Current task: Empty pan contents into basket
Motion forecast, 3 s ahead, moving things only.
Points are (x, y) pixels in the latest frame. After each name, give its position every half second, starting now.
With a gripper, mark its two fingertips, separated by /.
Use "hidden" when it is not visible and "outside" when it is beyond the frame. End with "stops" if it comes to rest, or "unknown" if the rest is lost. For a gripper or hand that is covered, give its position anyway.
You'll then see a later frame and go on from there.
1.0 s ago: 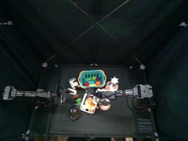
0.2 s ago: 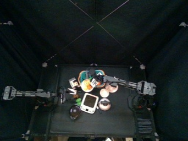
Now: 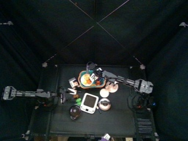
small frying pan with gray handle: (87, 78) (88, 74) (89, 76) (92, 73) (92, 72) (92, 71) (92, 70)
toy waffle: (87, 77) (88, 73) hidden (91, 72) (90, 72) (91, 73) (88, 78)
orange toy food: (89, 82) (90, 77) (89, 82) hidden hidden hidden hidden
toy fried egg: (85, 82) (87, 77) (87, 80) hidden hidden hidden hidden
right gripper: (91, 80)/(92, 81) (90, 77)/(92, 77) (93, 77)/(94, 77) (94, 75)/(95, 73) (95, 74)/(96, 72) stops

